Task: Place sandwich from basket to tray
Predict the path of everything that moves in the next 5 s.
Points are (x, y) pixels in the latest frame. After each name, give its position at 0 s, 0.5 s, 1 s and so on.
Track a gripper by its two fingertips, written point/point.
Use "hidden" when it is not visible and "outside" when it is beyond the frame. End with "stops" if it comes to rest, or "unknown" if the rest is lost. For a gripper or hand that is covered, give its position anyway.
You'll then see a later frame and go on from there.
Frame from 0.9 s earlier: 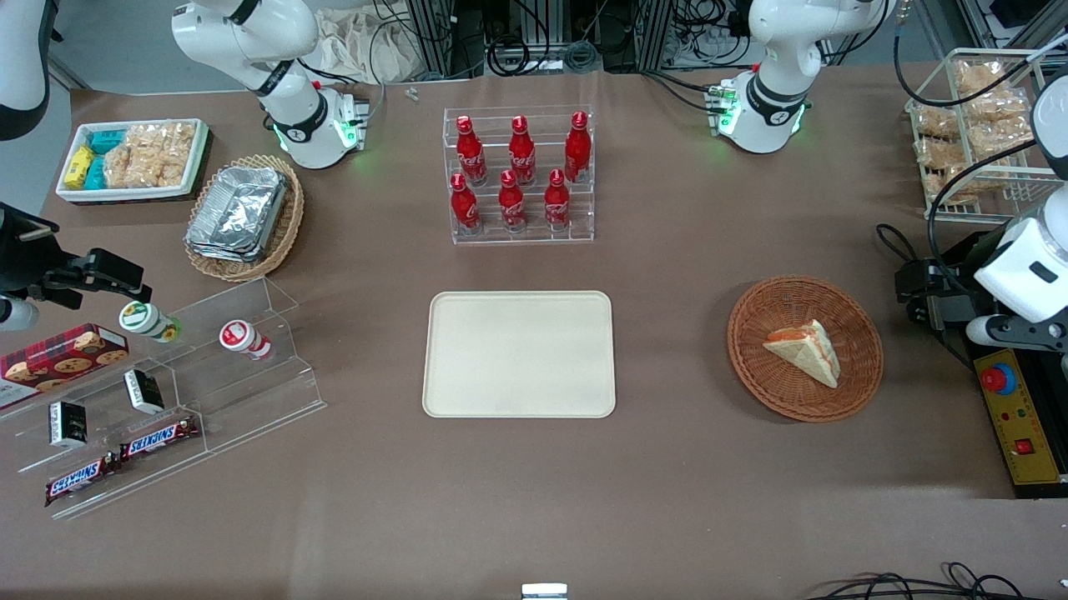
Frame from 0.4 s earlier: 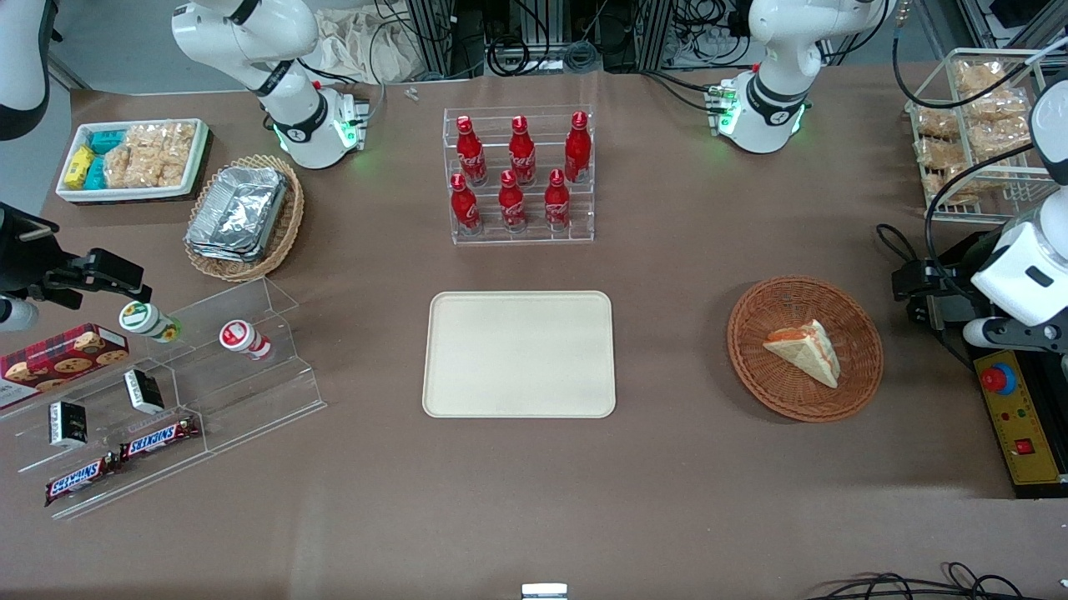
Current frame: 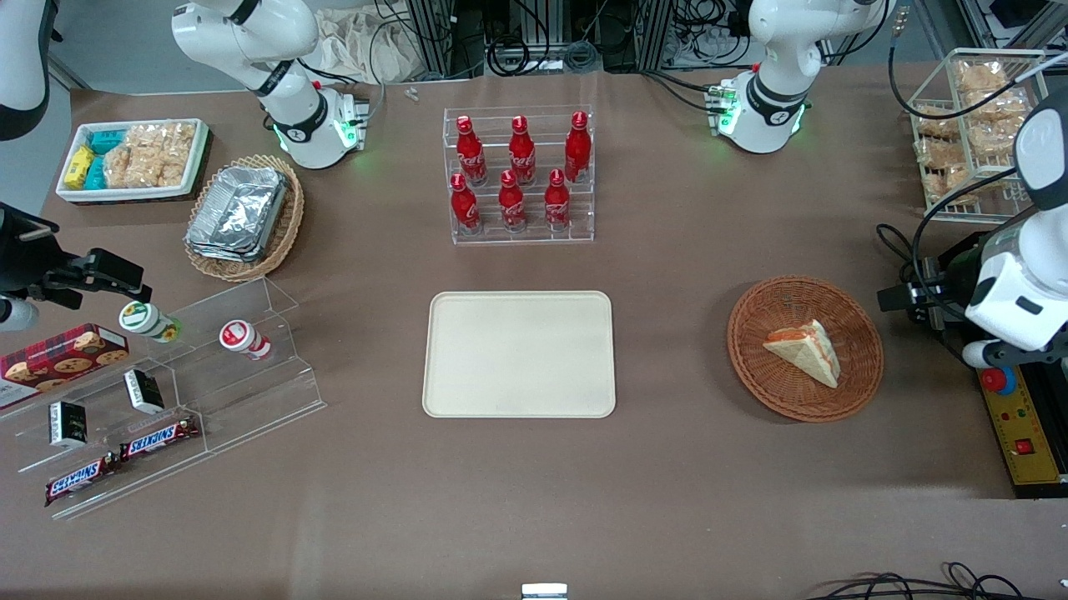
triangular sandwich: (806, 350) (806, 350) (806, 350) (806, 350) (806, 350) (806, 350) (804, 352) (813, 359) (830, 342) (795, 324) hidden
gripper: (884, 315)/(947, 304) (866, 338)/(914, 311) (837, 367)/(868, 329) (826, 369)/(853, 333) (817, 364)/(842, 329) (805, 366)/(829, 331) (807, 368)/(818, 347) (817, 373)/(822, 361) (843, 353)/(850, 344) (810, 328)/(821, 323) (668, 330)/(678, 328)

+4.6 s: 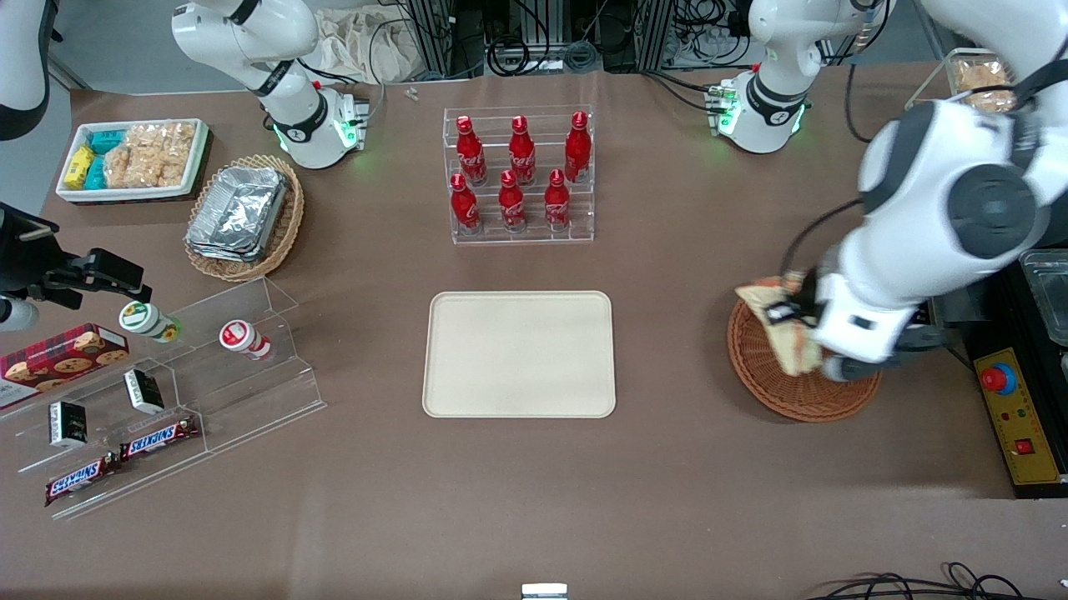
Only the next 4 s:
triangular sandwich: (784, 320) hidden hidden hidden (586, 358) stops
gripper: (775, 322)/(786, 318) (641, 332)/(652, 331) (576, 324)/(585, 324) (577, 327)/(586, 328) (587, 340)/(596, 341) (575, 362)/(597, 364) (577, 370)/(626, 371) (671, 367)/(730, 354) (804, 338)/(866, 330)

